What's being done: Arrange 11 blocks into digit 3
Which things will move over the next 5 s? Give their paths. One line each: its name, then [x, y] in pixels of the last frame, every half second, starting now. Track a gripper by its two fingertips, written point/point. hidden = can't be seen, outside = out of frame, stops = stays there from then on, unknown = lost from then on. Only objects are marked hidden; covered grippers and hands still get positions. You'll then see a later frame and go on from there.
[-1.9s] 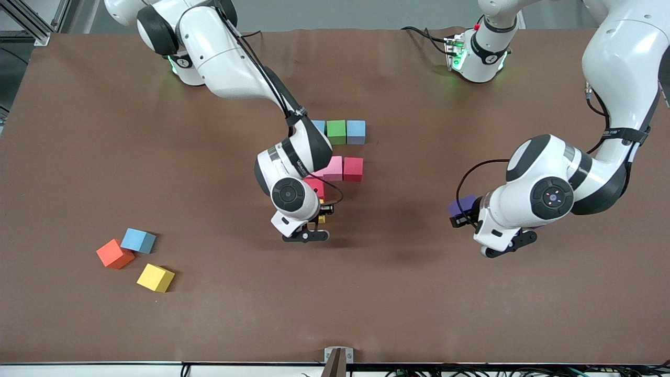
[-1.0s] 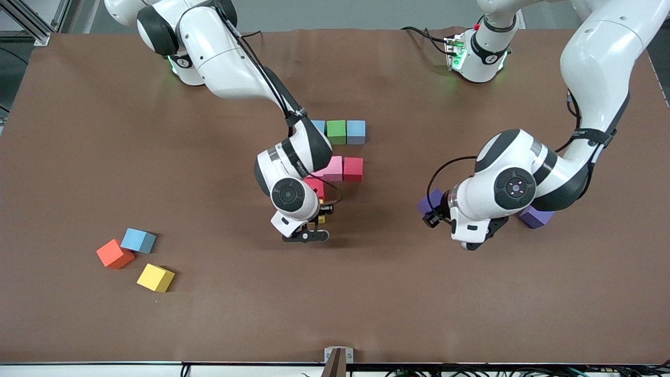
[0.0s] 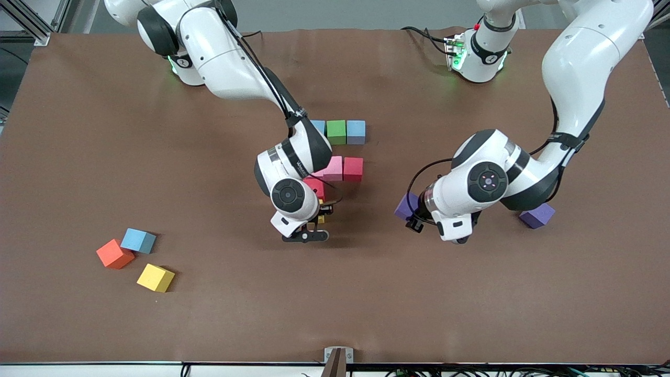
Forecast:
purple block: [409, 207] [390, 212] [362, 214] [350, 216] [338, 215] stops
robot's left gripper: [409, 220]/[418, 204] [392, 224]/[397, 206] [368, 224]/[369, 206] [355, 227]/[355, 209] [340, 224]/[340, 207] [341, 225]/[340, 208] [339, 222]/[339, 206] [338, 223]/[338, 207] [337, 222]/[337, 206] [337, 223]/[337, 204] [338, 228]/[338, 202]
robot's right gripper: [306, 213]/[322, 212] [300, 212]/[328, 212] [300, 207]/[328, 209] [252, 225]/[283, 232] [185, 242]/[219, 250] [121, 235]/[157, 241] [94, 229]/[132, 235] [9, 192]/[50, 196] [9, 174]/[50, 177] [5, 168]/[48, 171] [18, 158]/[59, 160]

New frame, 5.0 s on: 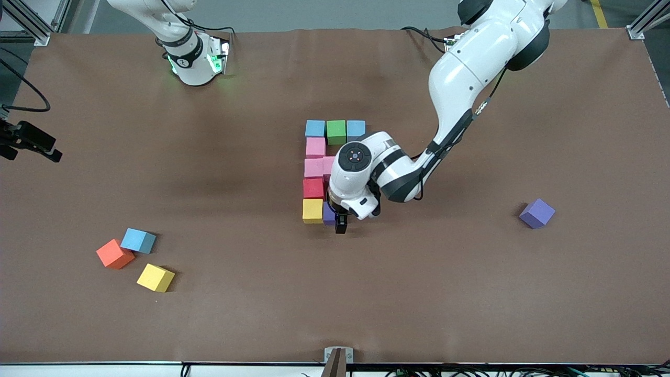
purple block: [537, 214] [537, 214] [537, 214] hidden [537, 214] [537, 214] [537, 214] [538, 213] [527, 223] [473, 233] [415, 228]
robot's left gripper: [338, 228]/[338, 202] [364, 228]/[365, 198] [430, 228]/[439, 199] [487, 224]/[504, 199] [524, 221]/[544, 200] [538, 224]/[558, 206] [540, 224]/[560, 207] [535, 223]/[553, 208] [529, 232]/[538, 220] [474, 245]/[481, 231] [415, 238]/[419, 222]

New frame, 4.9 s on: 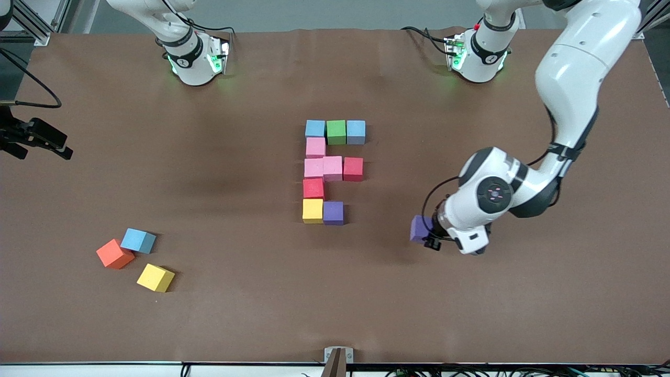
purple block: [422, 229] [391, 224] [366, 217] [356, 211] stops
robot's left gripper: [425, 240]/[430, 224] [388, 232]/[390, 216] [371, 225]/[371, 208] [360, 220]/[361, 204] [358, 218]/[361, 203] [357, 219]/[360, 203] [358, 223]/[360, 207] [356, 222]/[358, 207] [355, 222]/[357, 206] [355, 228]/[359, 201] [385, 211]/[401, 182]

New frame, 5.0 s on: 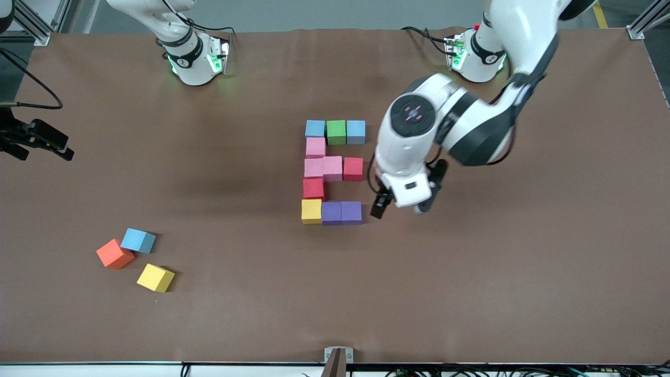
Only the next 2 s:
robot's left gripper: [380, 212]/[395, 182] [463, 209]/[492, 184] [531, 172]/[572, 158] [565, 129]/[609, 122] [543, 106]/[587, 103]

